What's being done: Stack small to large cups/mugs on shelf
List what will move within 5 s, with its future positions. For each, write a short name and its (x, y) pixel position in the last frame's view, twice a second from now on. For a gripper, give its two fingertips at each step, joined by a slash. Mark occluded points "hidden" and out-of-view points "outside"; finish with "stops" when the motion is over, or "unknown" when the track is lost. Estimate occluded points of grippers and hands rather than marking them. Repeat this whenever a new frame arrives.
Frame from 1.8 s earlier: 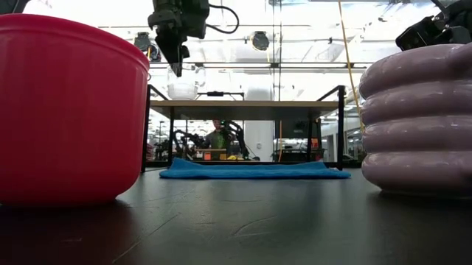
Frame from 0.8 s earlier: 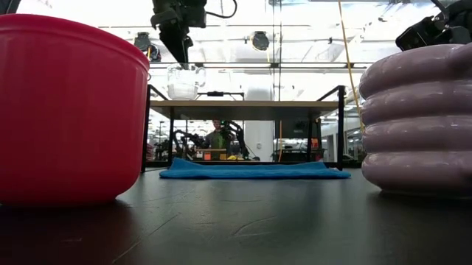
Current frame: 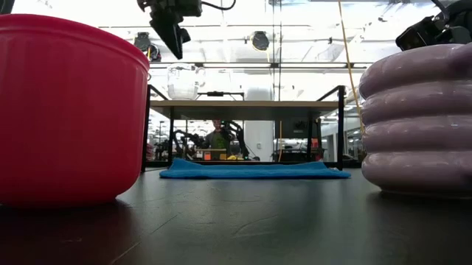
left gripper: (178, 60)/(181, 58) (174, 62)/(177, 60) (174, 68)/(177, 67) (176, 70)/(180, 69) (175, 79)/(179, 77) (177, 78)/(181, 77) (178, 74)/(181, 73) (177, 73)/(180, 72) (175, 73)/(178, 71) (172, 70)/(175, 69) (165, 66)/(168, 65)

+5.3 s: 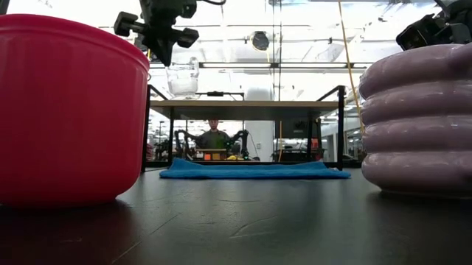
left gripper: (166, 66)/(169, 66) (167, 67)/(170, 66) (171, 67)/(174, 66) (172, 70)/(175, 70) (171, 77)/(174, 76) (170, 80)/(173, 79) (168, 78)/(171, 77) (166, 76)/(169, 75) (165, 74)/(168, 74) (171, 76)/(175, 76) (174, 73)/(183, 74)

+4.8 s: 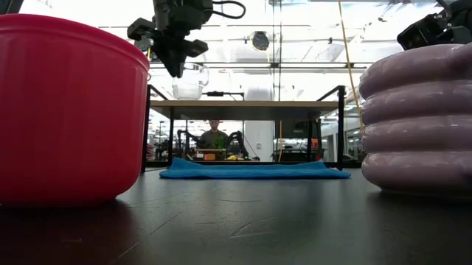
left gripper: (173, 77)/(180, 78) (176, 66)/(187, 67) outside outside outside outside (149, 22)/(145, 11) (149, 25)/(144, 14) stops
right gripper: (372, 79)/(380, 80) (372, 79)/(380, 80) (367, 75)/(372, 77) (361, 71)/(365, 74) (355, 67)/(357, 69) (347, 61)/(349, 64) (332, 58)/(334, 61) (308, 60)/(309, 63) (284, 64)/(286, 67) (262, 69)/(263, 72) (240, 73)/(241, 76)

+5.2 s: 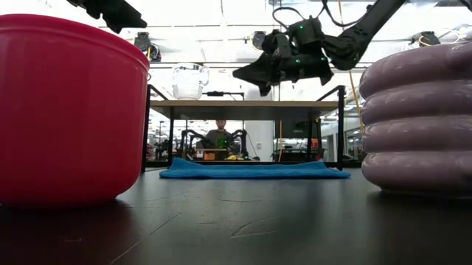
left gripper: (147, 26)/(141, 15) (146, 25)/(140, 14) (147, 24)/(141, 13) (145, 27)/(138, 17) (145, 26)/(136, 16) (144, 25)/(136, 14) (144, 24)/(135, 12) (142, 20)/(132, 8) stops
right gripper: (232, 72)/(233, 75) (226, 60)/(226, 63) (218, 70)/(218, 72) (214, 71)/(215, 74) (208, 66)/(209, 69) (205, 64)/(206, 67) (202, 62)/(203, 64) (204, 62)/(205, 64) (208, 66)/(209, 68) (204, 66)/(205, 69) (197, 69)/(198, 72)

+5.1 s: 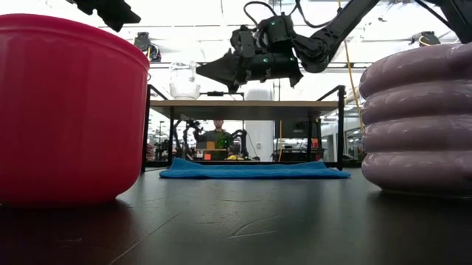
left gripper: (141, 20)/(131, 8) (141, 20)/(131, 8) (141, 20)/(131, 8) (141, 20)/(131, 8) (141, 20)/(131, 8) (142, 19)/(131, 7) (141, 20)/(131, 8) (140, 21)/(130, 9) (139, 17)/(128, 4) (133, 8)/(119, 0) (122, 5)/(108, 0)
right gripper: (195, 69)/(196, 72) (191, 64)/(192, 67) (190, 62)/(192, 65) (189, 61)/(190, 64) (188, 60)/(189, 63) (188, 60)/(189, 63) (190, 63)/(190, 66) (212, 38)/(213, 41) (242, 19)/(243, 22) (282, 10)/(284, 14) (315, 14)/(316, 17)

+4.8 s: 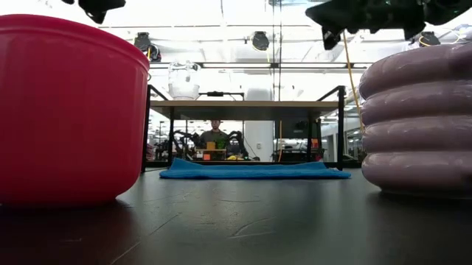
left gripper: (125, 3)/(111, 0) (117, 7)/(103, 0) (109, 11)/(96, 0) (102, 15)/(88, 1) (105, 28)/(91, 15) (90, 32)/(74, 18) (91, 24)/(71, 10) (92, 16)/(67, 3) (101, 17)/(75, 7) (121, 49)/(104, 39) (122, 63)/(103, 53)
right gripper: (305, 11)/(307, 15) (328, 17)/(330, 21) (351, 23)/(353, 26) (367, 40)/(377, 54) (371, 57)/(383, 76) stops

